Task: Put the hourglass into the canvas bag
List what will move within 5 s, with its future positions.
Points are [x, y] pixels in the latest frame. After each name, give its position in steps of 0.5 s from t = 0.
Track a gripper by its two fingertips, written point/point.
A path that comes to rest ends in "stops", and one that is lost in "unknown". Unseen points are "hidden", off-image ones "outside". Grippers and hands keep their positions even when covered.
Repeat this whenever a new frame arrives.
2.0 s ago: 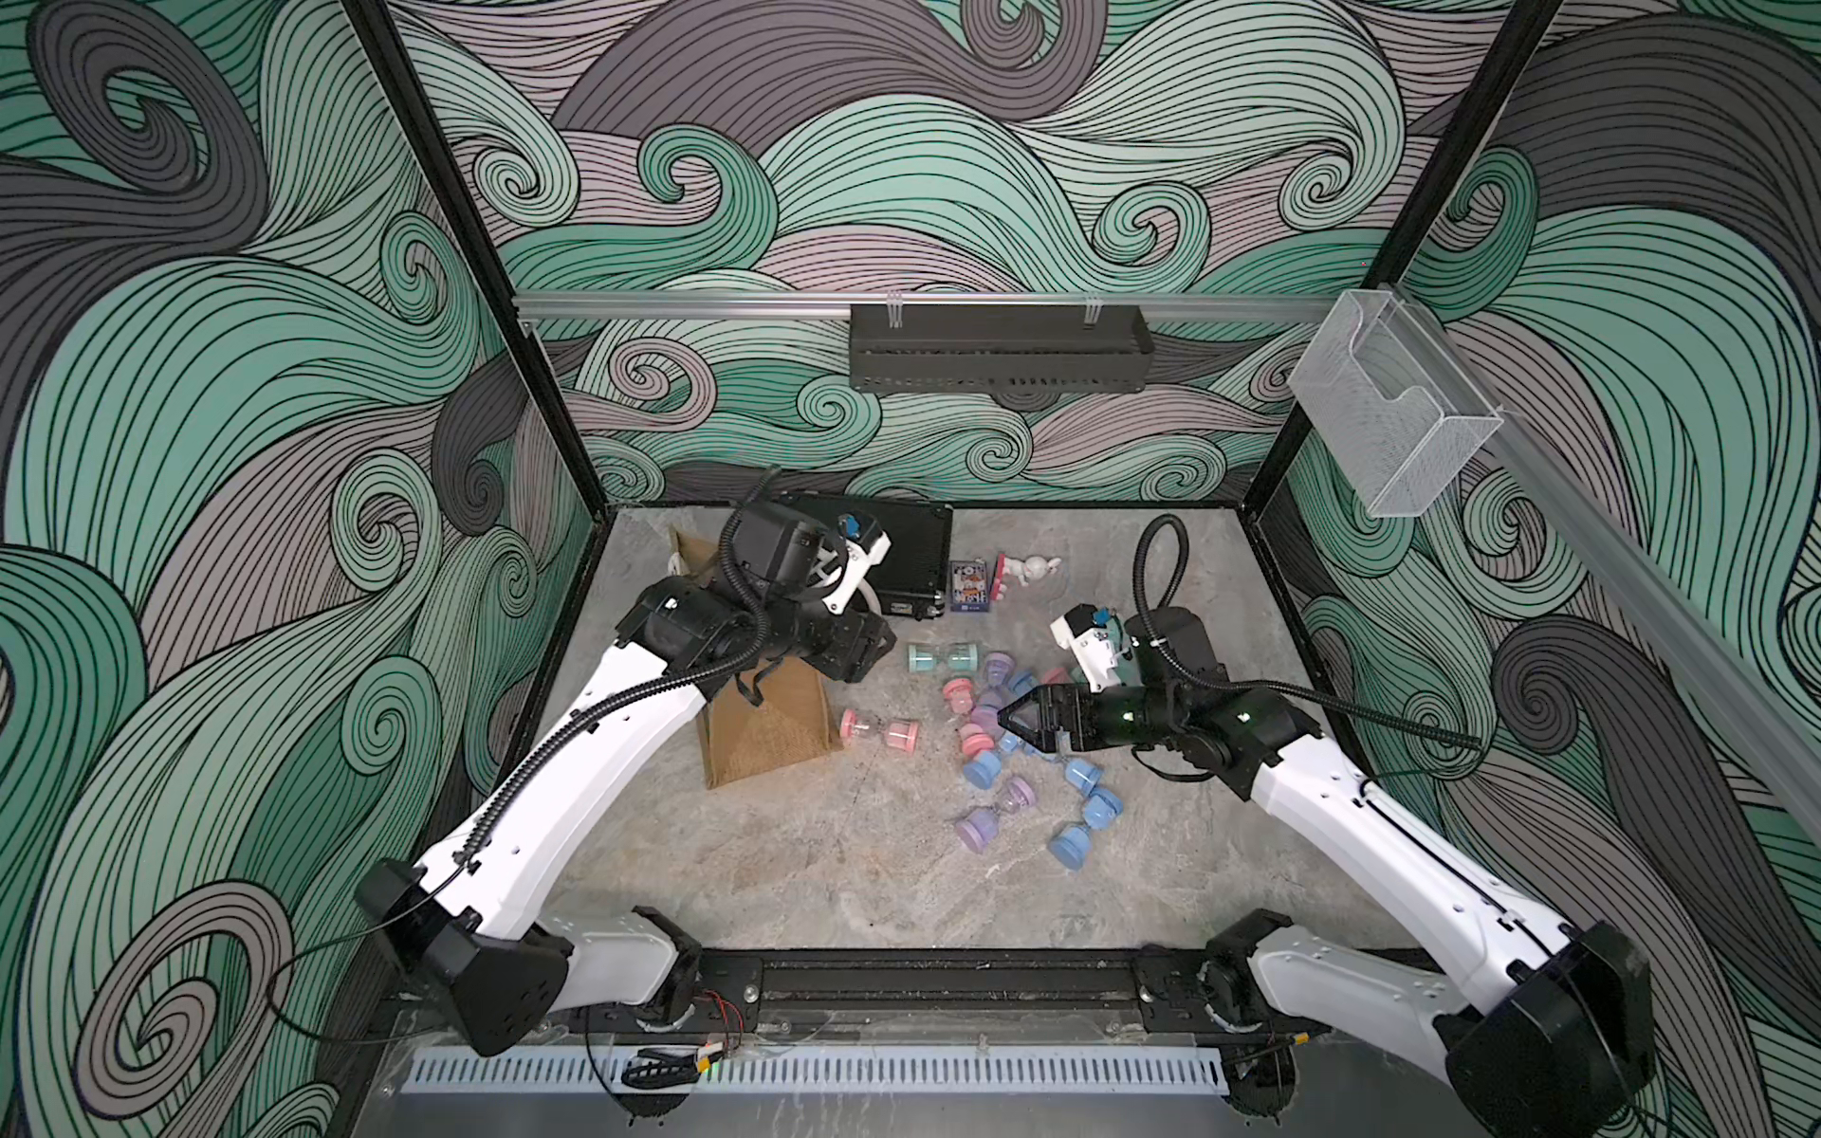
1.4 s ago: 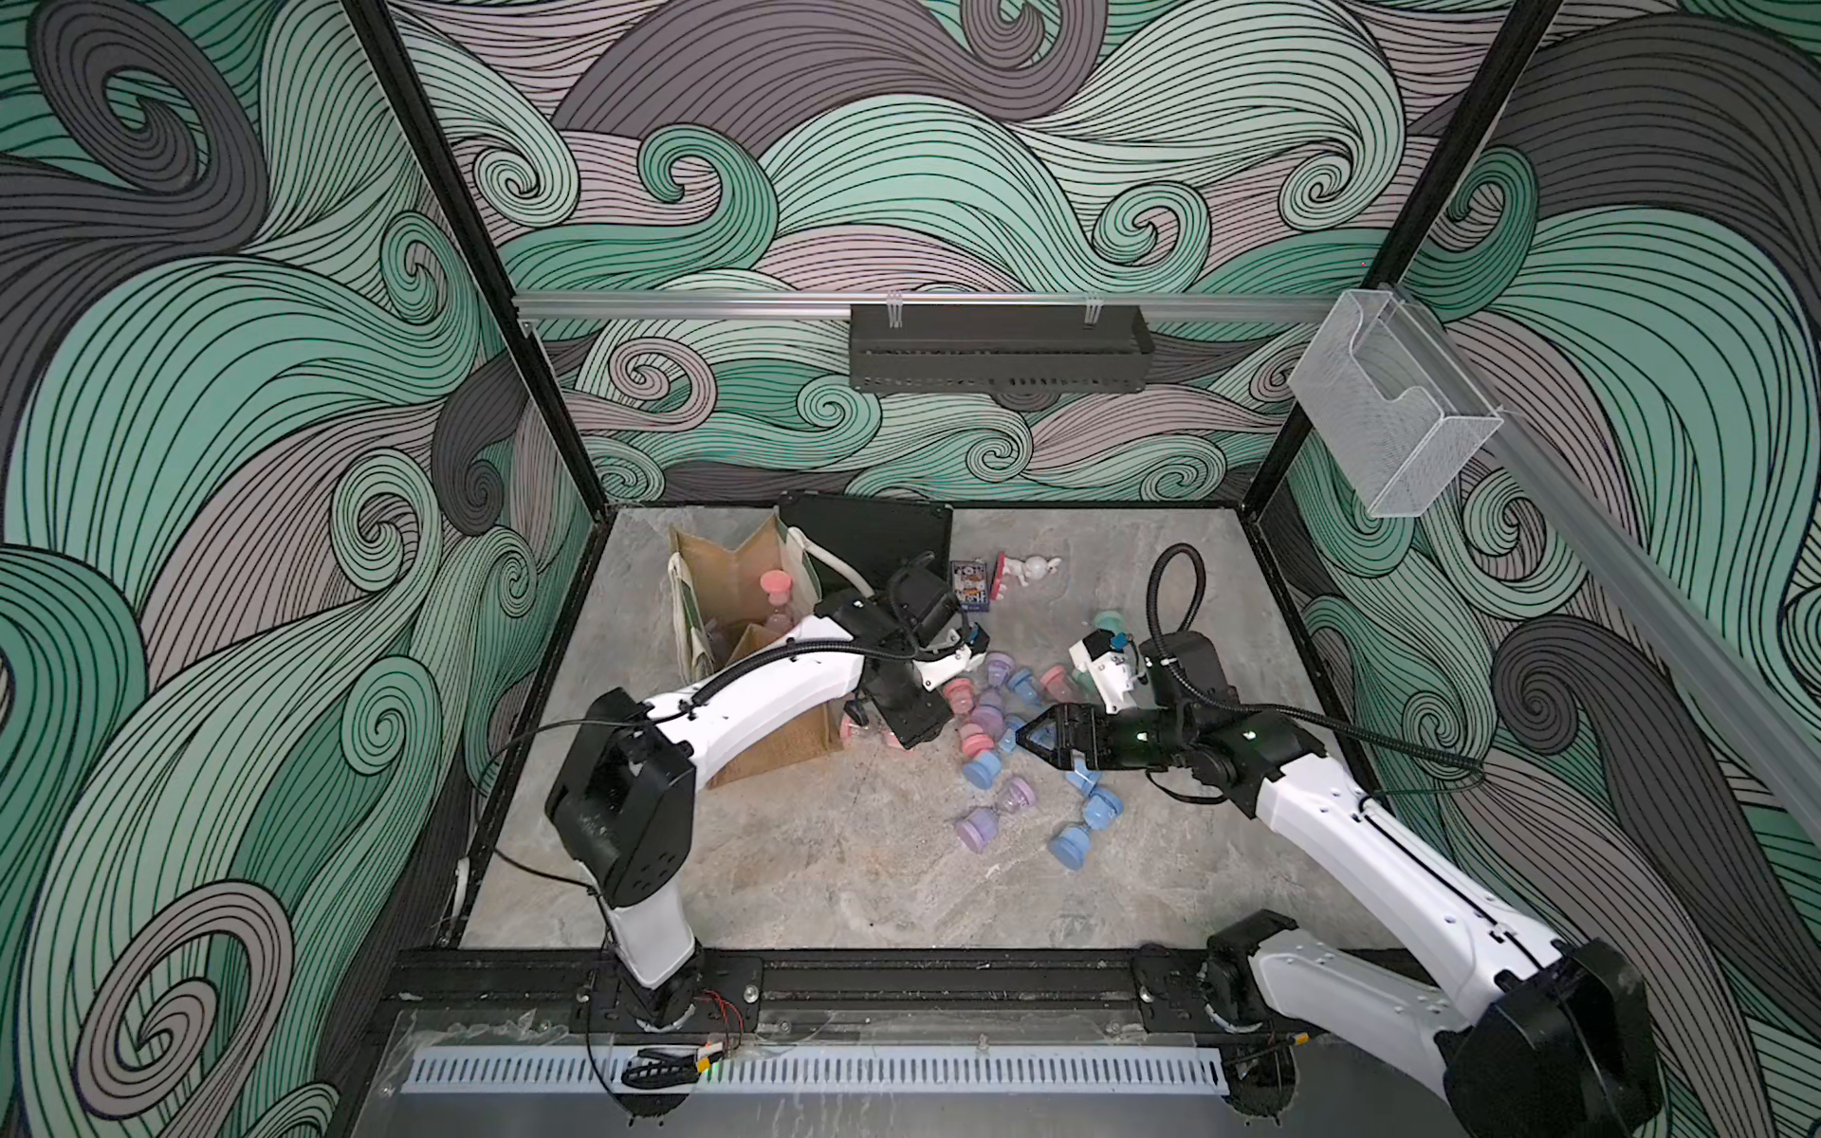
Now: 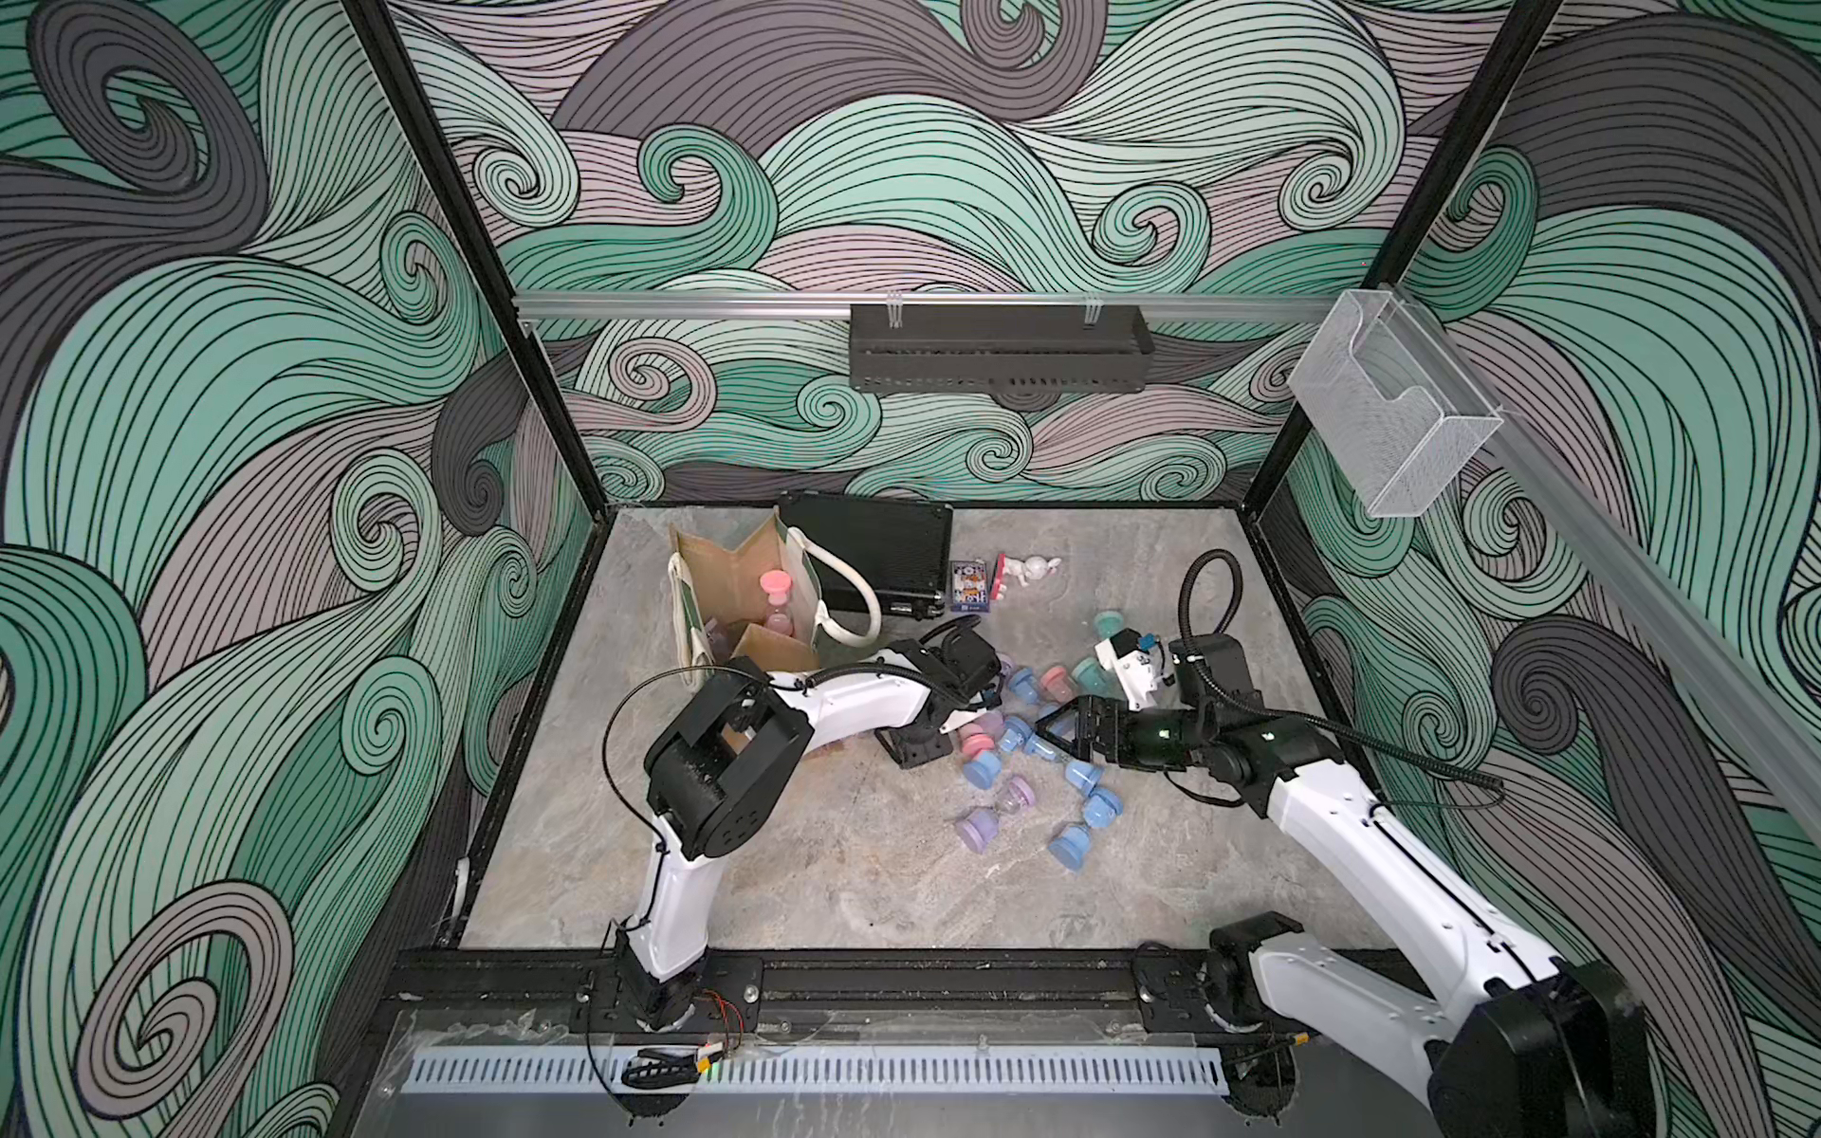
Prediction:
pink hourglass: [879, 731] [879, 731] [879, 731] hidden [879, 644] [785, 603] [771, 612] hidden [774, 617] hidden hidden
robot's left gripper: [900, 718]/[913, 752] [904, 718]/[915, 746] [909, 711]/[921, 738] [932, 655]/[950, 681] [913, 576]/[943, 597] [778, 515]/[813, 516] [751, 578]/[780, 571] [765, 589]/[793, 583] [753, 580]/[790, 570] [730, 566]/[781, 551] [799, 598]/[856, 595]
robot's right gripper: [1037, 728]/[1082, 739] [1038, 727]/[1083, 738] [1039, 725]/[1084, 737] [1044, 695]/[1088, 706] [1021, 693]/[1063, 699] [968, 708]/[1010, 705] [960, 702]/[1002, 701] [957, 704]/[1001, 703] [958, 703]/[1004, 700] [973, 670]/[1024, 671] [1005, 614]/[1060, 630]

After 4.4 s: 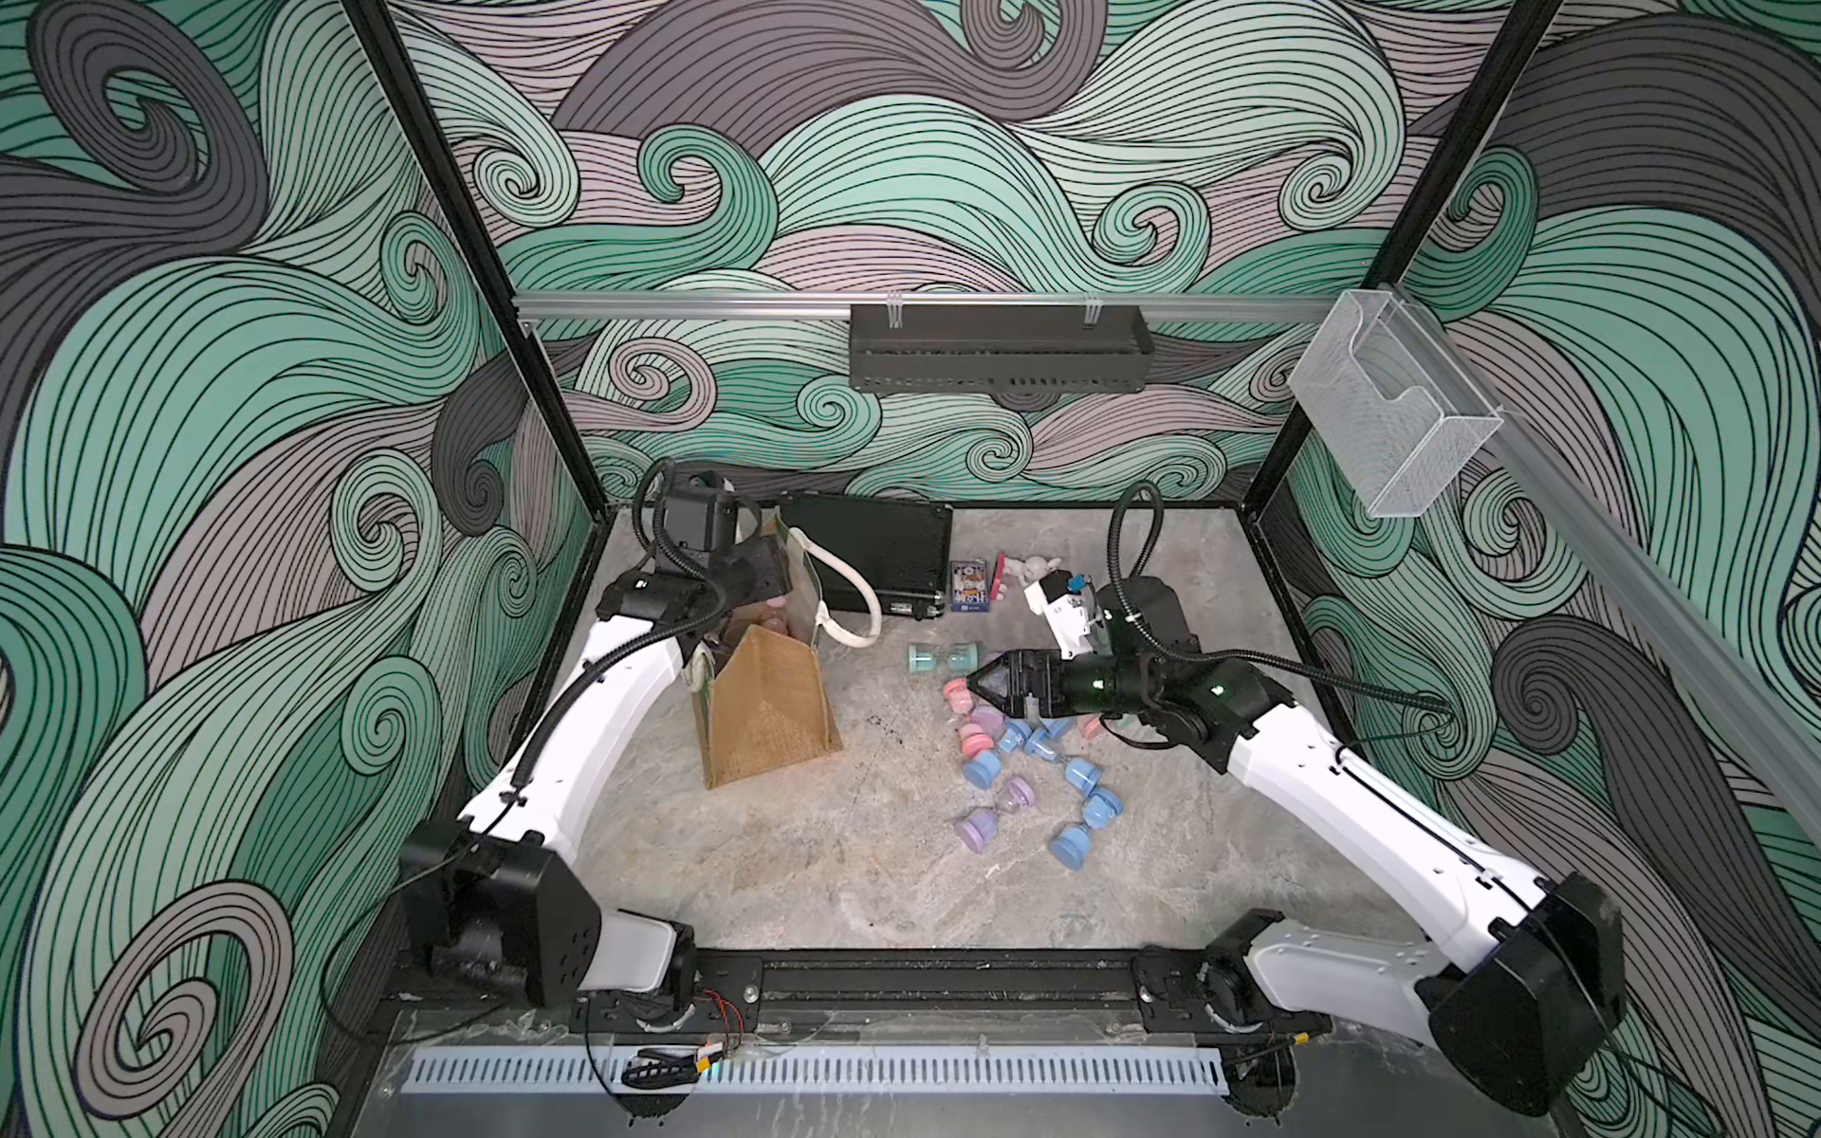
purple hourglass: [996, 811] [996, 811] [996, 811] [996, 811] hidden hidden [990, 788] [983, 777] [954, 720] [868, 605] [784, 598]
robot's left gripper: [737, 571]/[785, 558] [767, 580]/[823, 571] [881, 725]/[935, 747] [942, 801]/[988, 836] [940, 804]/[982, 838] [956, 797]/[989, 823] [949, 804]/[975, 825] [944, 803]/[968, 822] [926, 757]/[953, 776] [820, 623]/[855, 633] [751, 594]/[783, 599]
robot's right gripper: [969, 682]/[1018, 681] [999, 621]/[1053, 634] [1048, 589]/[1103, 623] [1056, 574]/[1105, 619] [1055, 576]/[1102, 622] [1051, 578]/[1096, 624] [1048, 587]/[1094, 629] [1057, 595]/[1104, 631] [1048, 644]/[1099, 659] [1004, 687]/[1048, 682] [978, 692]/[1018, 681]

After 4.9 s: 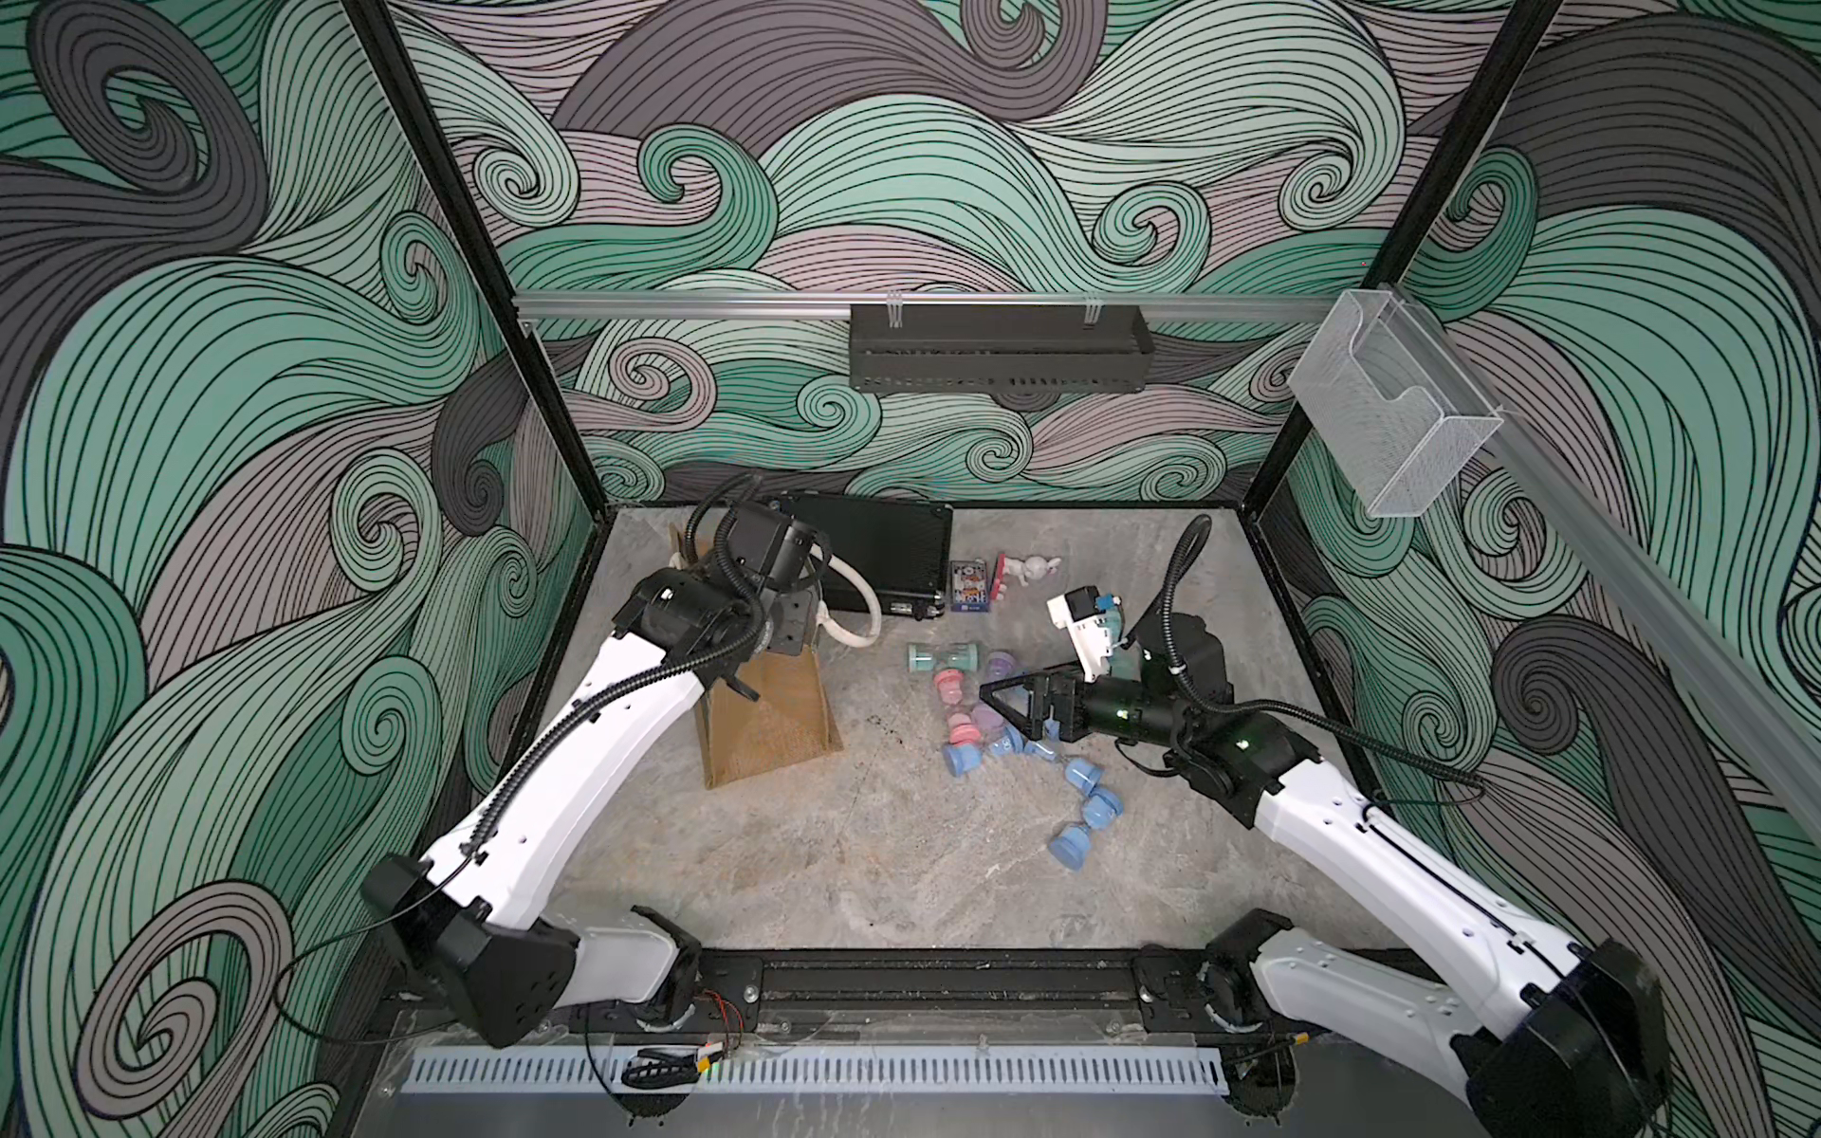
robot's left gripper: [751, 603]/[784, 609] [740, 618]/[770, 620] [737, 624]/[765, 624] [741, 626]/[771, 626] [734, 617]/[774, 618] [760, 571]/[807, 575] [889, 682]/[927, 701] [934, 741]/[967, 766] [948, 750]/[977, 780] [958, 758]/[984, 788] [957, 763]/[976, 786]
robot's right gripper: [980, 693]/[1020, 682] [972, 693]/[1011, 684] [970, 694]/[1011, 686] [974, 683]/[1016, 674] [976, 667]/[1017, 655] [993, 683]/[1041, 675] [1025, 754]/[1079, 758] [1041, 763]/[1096, 775] stops

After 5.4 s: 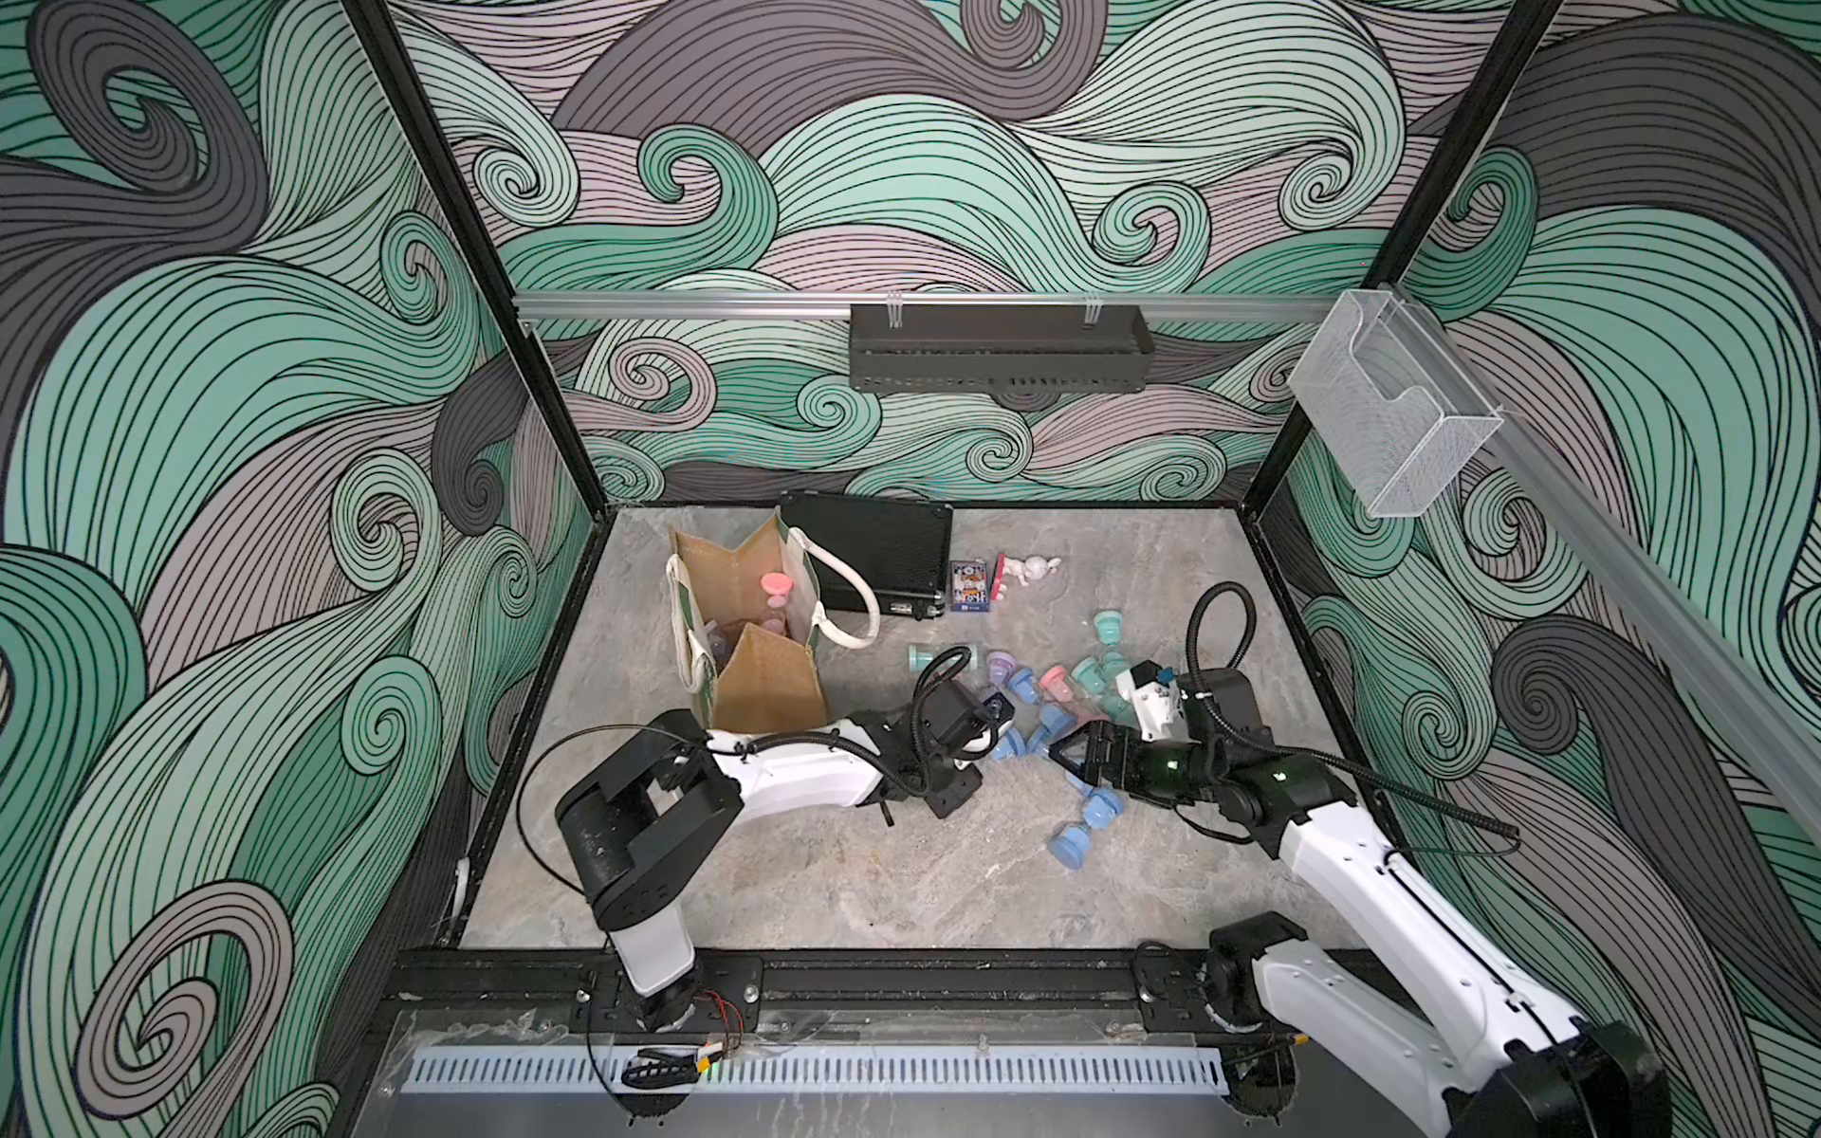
blue hourglass: [990, 748] [956, 673] [868, 631] [782, 605] [774, 576] [771, 570] [765, 583] hidden hidden hidden hidden
robot's left gripper: [951, 760]/[969, 783] [917, 711]/[942, 733] [827, 623]/[860, 639] [738, 612]/[771, 619] [739, 608]/[770, 609] [748, 598]/[777, 598] [750, 617]/[778, 618] [746, 618]/[782, 617] [737, 602]/[783, 602] [778, 570]/[828, 572] [877, 660]/[926, 669]
robot's right gripper: [1051, 752]/[1100, 770] [1050, 721]/[1096, 732] [986, 721]/[1027, 719] [953, 703]/[989, 701] [939, 680]/[973, 677] [932, 679]/[967, 678] [932, 679]/[968, 678] [945, 676]/[981, 669] [951, 670]/[989, 662] [993, 688]/[1038, 680] [1033, 698]/[1088, 703]

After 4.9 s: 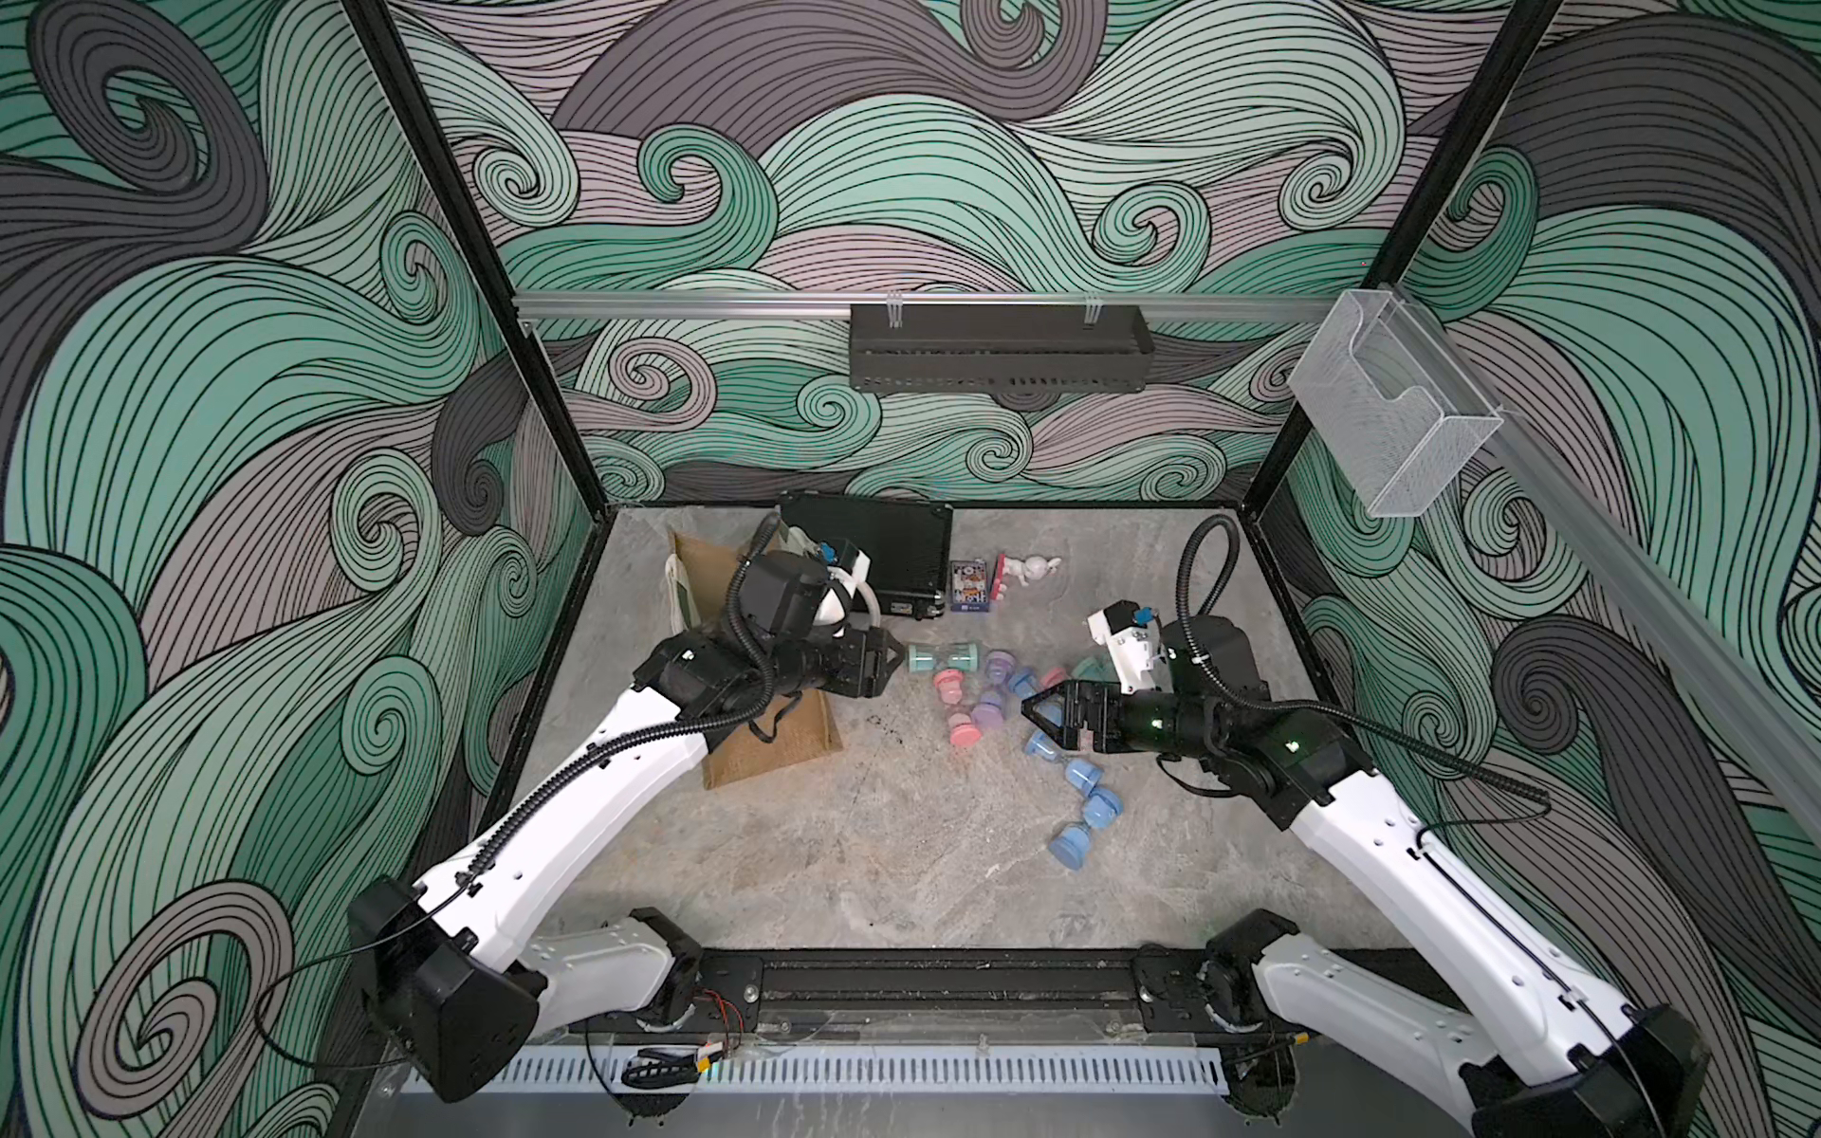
pink hourglass: [956, 708] hidden hidden hidden hidden hidden hidden [922, 609] hidden hidden hidden
robot's left gripper: [856, 644]/[903, 653] [928, 726]/[977, 731] [933, 720]/[979, 722] [934, 720]/[975, 722] [914, 735]/[952, 737] [917, 736]/[946, 738] [916, 724]/[945, 728] [907, 673]/[939, 678] [813, 633]/[847, 638] [749, 614]/[783, 614] [731, 597]/[763, 595]
robot's right gripper: [1023, 707]/[1076, 709] [1043, 662]/[1103, 675] [1045, 636]/[1105, 659] [1044, 635]/[1102, 662] [1042, 627]/[1097, 657] [1042, 622]/[1096, 653] [1050, 651]/[1105, 675] [1053, 671]/[1104, 683] [998, 667]/[1039, 676] [968, 637]/[998, 639] [968, 625]/[993, 629]

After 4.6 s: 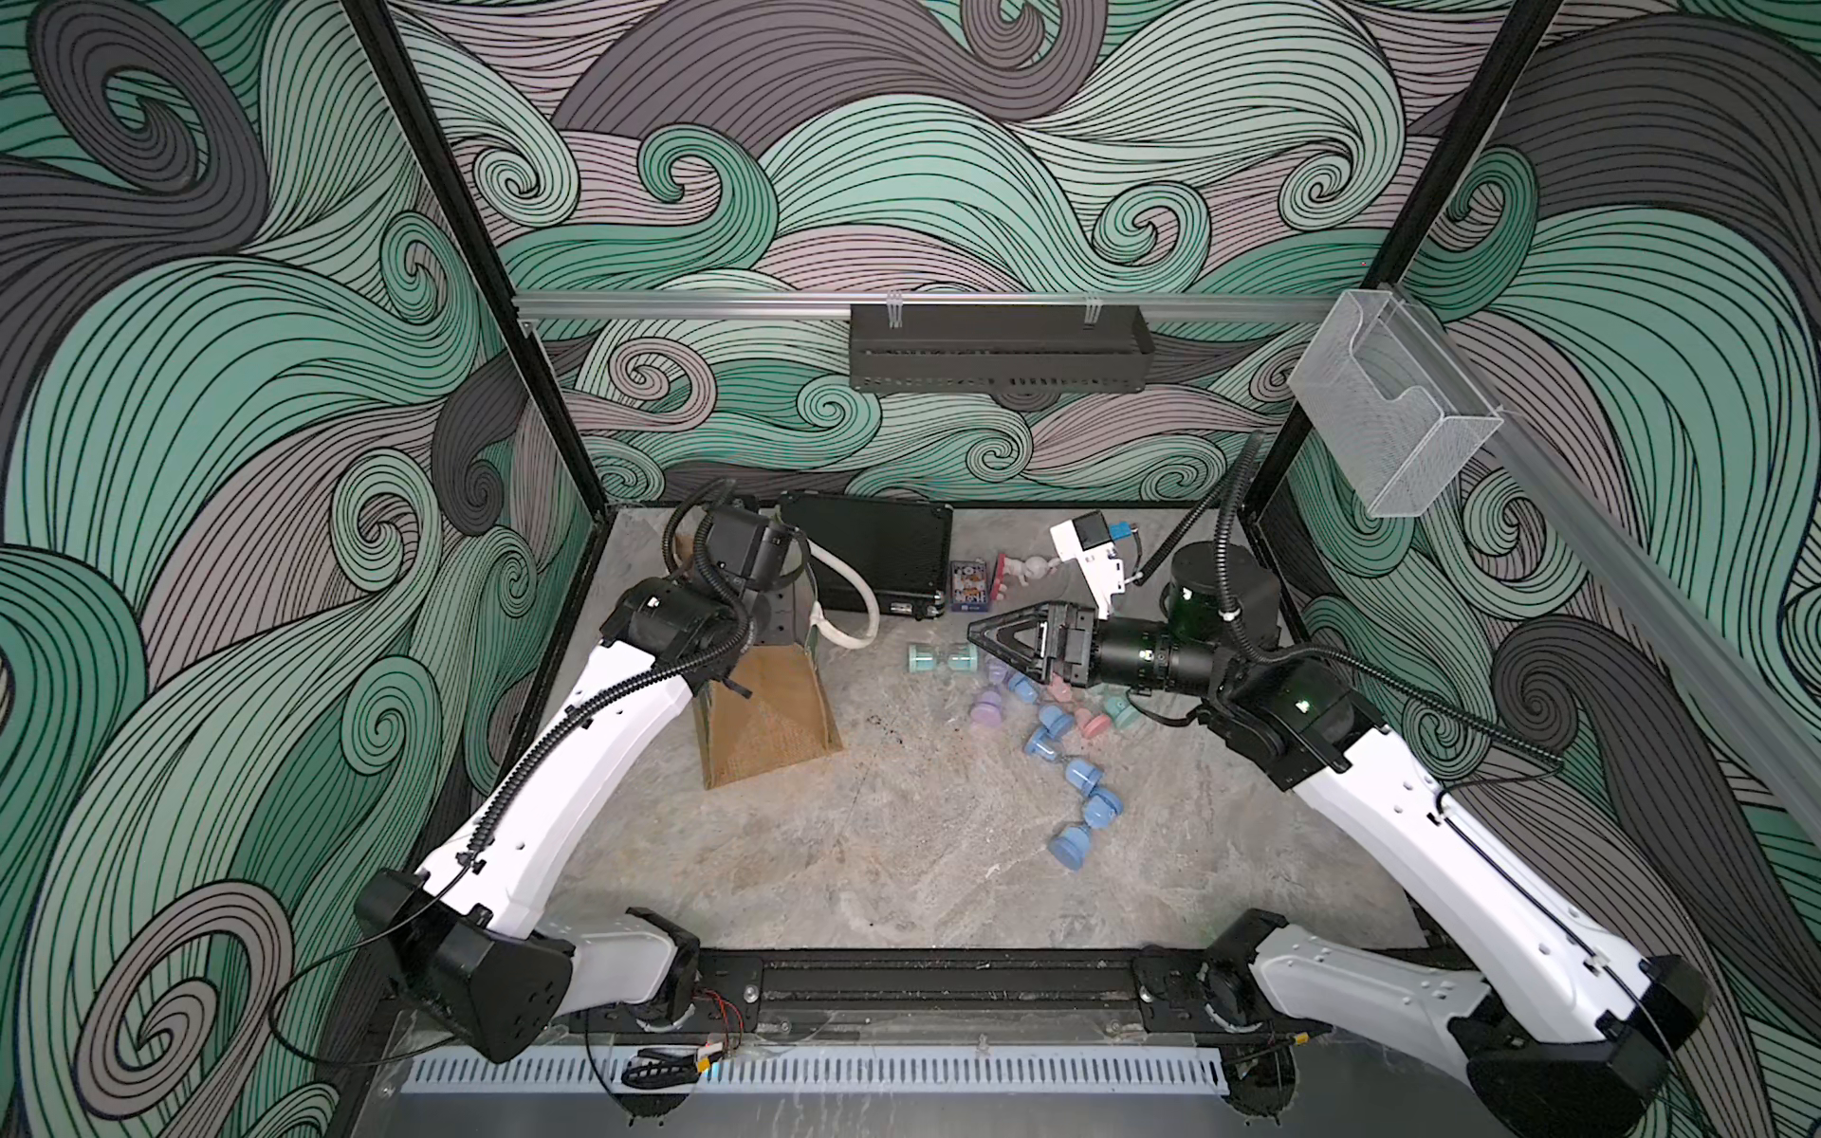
robot's left gripper: [739, 603]/[773, 602] [732, 607]/[764, 605] [731, 620]/[762, 620] [727, 626]/[762, 626] [716, 612]/[760, 613] [745, 577]/[793, 575] [916, 645]/[961, 649] [964, 686]/[1006, 693] [970, 699]/[1011, 709] [966, 709]/[1002, 719] [968, 714]/[995, 722]
robot's right gripper: [969, 632]/[997, 635] [969, 623]/[994, 626] [971, 616]/[998, 623] [981, 608]/[1011, 620] [991, 608]/[1027, 621] [1021, 657]/[1069, 674] [1073, 687]/[1126, 712] stops

